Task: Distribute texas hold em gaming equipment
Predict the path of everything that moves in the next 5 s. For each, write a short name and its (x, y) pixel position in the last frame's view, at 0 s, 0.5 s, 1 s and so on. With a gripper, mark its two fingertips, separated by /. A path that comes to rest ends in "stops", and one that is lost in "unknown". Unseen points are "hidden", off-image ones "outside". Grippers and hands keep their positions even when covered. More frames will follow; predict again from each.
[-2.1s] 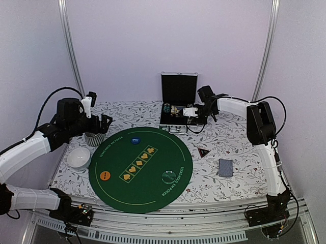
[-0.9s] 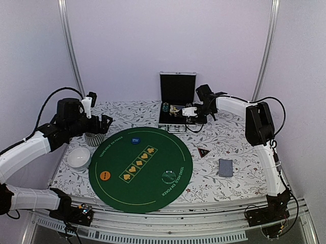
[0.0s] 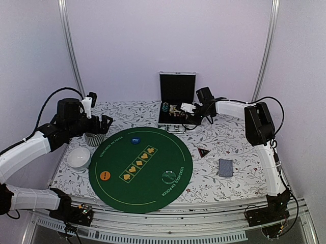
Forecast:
robot's right gripper: (185, 122)/(187, 116) (183, 113)/(188, 105) (190, 110)/(197, 109) (191, 119)/(198, 119) (188, 122)/(195, 122) (189, 120)/(194, 121) (192, 122)/(196, 123) (198, 127)/(201, 127) (201, 128)/(205, 128) (186, 122)/(191, 117) (181, 134)/(184, 128)

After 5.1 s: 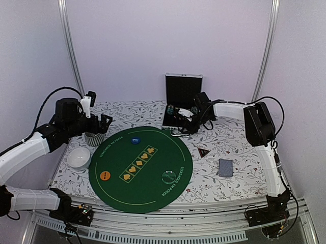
open aluminum poker case: (183, 105) (188, 105) (198, 108) (209, 111) stops
robot's right gripper: (182, 132)/(184, 128) (185, 131)/(187, 128) (198, 137)/(201, 134) (198, 139)/(203, 136) (208, 127)/(213, 122) (212, 137)/(218, 131) (212, 138)/(216, 134) (212, 138)/(216, 134) (212, 136)/(217, 131) (215, 139)/(221, 134) (212, 136)/(217, 132)

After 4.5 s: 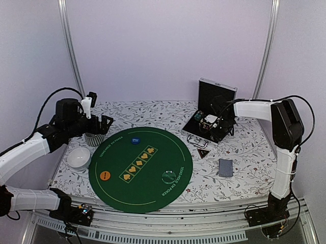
black and white poker chip stack: hidden hidden hidden hidden hidden hidden hidden hidden (193, 121) (154, 141) (145, 152)
robot's left gripper: (95, 117)/(112, 120) (95, 117)/(112, 120) (95, 117)/(112, 120) (95, 117)/(112, 120) (95, 117)/(113, 120) (95, 117)/(113, 120) (95, 117)/(113, 120) (95, 117)/(113, 120) (103, 115)/(118, 123) (139, 140)/(146, 165) (140, 144)/(147, 164)
robot's right gripper: (216, 140)/(221, 135) (211, 136)/(216, 132) (209, 137)/(213, 133) (212, 137)/(218, 132) (213, 138)/(218, 134) (212, 139)/(216, 135) (213, 139)/(216, 136) (214, 127)/(217, 124) (195, 112)/(198, 112) (149, 139)/(151, 140) (141, 149)/(143, 150)

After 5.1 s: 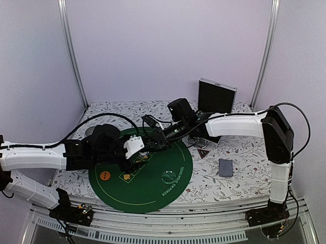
black and white poker chip stack: (144, 153) (156, 158) (162, 158) (155, 151) (149, 145) (148, 143) (147, 142) (147, 142) (146, 141) hidden hidden
robot's left gripper: (139, 143)/(147, 162) (138, 141)/(147, 161) (129, 131)/(141, 148) (128, 132)/(140, 149) (133, 129)/(144, 146) (145, 132)/(151, 150) (145, 135)/(149, 148) (147, 139)/(148, 146) (146, 139)/(148, 146) (134, 129)/(138, 134) (116, 135)/(121, 137)
robot's right gripper: (141, 151)/(143, 152) (147, 155)/(149, 156) (162, 157)/(165, 158) (151, 144)/(153, 145) (148, 145)/(151, 146) (144, 141)/(146, 142) (144, 140)/(145, 142) (143, 140)/(145, 141) (144, 140)/(147, 142) (157, 128)/(166, 133) (166, 126)/(178, 128)

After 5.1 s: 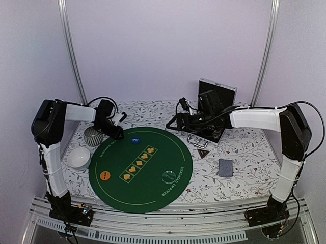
robot's left gripper: (118, 135)/(123, 137) (121, 136)/(125, 139) (124, 136)/(128, 139) (123, 135)/(129, 140) (118, 116)/(129, 123) (102, 101)/(117, 107) (99, 110)/(115, 116) (100, 110)/(115, 117) (100, 110)/(115, 117) stops
robot's right gripper: (167, 127)/(179, 129) (167, 127)/(179, 129) (167, 127)/(179, 129) (168, 126)/(180, 128) (176, 108)/(191, 107) (205, 117)/(218, 112) (211, 136)/(221, 130) (215, 136)/(221, 131) (215, 137)/(221, 133) stops

